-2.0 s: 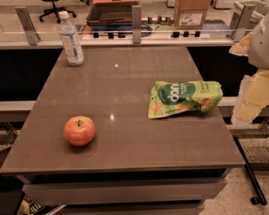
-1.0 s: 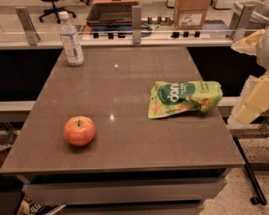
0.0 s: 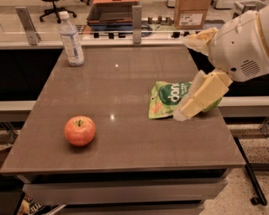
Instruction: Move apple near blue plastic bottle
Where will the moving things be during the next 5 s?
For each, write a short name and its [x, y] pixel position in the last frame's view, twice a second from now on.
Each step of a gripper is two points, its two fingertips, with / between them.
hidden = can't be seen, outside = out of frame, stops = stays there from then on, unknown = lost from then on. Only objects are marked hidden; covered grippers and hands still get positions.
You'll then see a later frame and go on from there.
robot gripper with yellow padded fingers: [177, 117]/[184, 41] [141, 126]/[152, 52] [107, 133]/[124, 60] [102, 135]/[118, 65] [93, 142]/[111, 79] [82, 149]/[100, 89] [68, 156]/[87, 98] [63, 148]/[79, 105] [62, 140]/[73, 111] [61, 139]/[70, 113] [60, 139]/[69, 114]

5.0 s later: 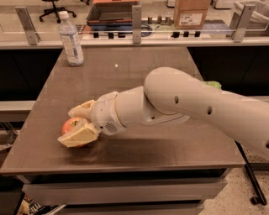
red apple: [77, 132] [86, 109] [95, 85] [101, 69] [100, 66] [100, 55] [97, 47] [93, 47] [90, 51] [90, 53] [92, 59]
robot gripper with yellow padded fingers: [60, 139]/[69, 114] [68, 114]/[80, 90] [77, 88]/[90, 66] [82, 71]/[96, 50] [81, 69]/[95, 47] [82, 56]/[94, 37] [82, 49]/[92, 31] [79, 49]/[89, 32] [77, 52]/[87, 37] [77, 53]/[87, 39] [79, 59]/[90, 45]

